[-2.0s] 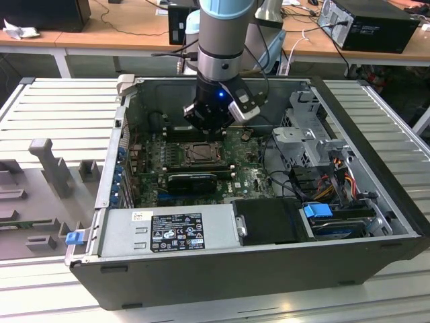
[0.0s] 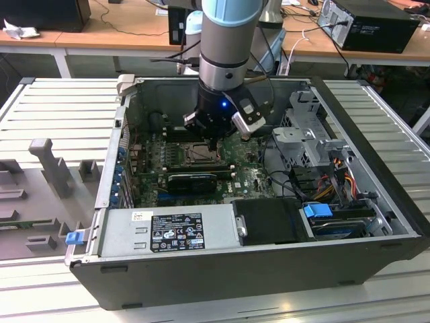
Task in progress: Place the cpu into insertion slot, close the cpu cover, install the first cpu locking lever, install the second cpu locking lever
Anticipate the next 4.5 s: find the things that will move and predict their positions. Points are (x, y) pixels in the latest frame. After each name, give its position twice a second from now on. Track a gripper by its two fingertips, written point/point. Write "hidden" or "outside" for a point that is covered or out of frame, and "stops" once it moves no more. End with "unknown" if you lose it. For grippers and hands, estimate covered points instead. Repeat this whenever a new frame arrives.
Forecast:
gripper: (212, 150)/(212, 150) (212, 148)/(212, 148) (211, 154)/(211, 154) (200, 158)/(200, 158) (195, 162)/(195, 162) (191, 164)/(190, 164) (188, 166)/(187, 166) stops

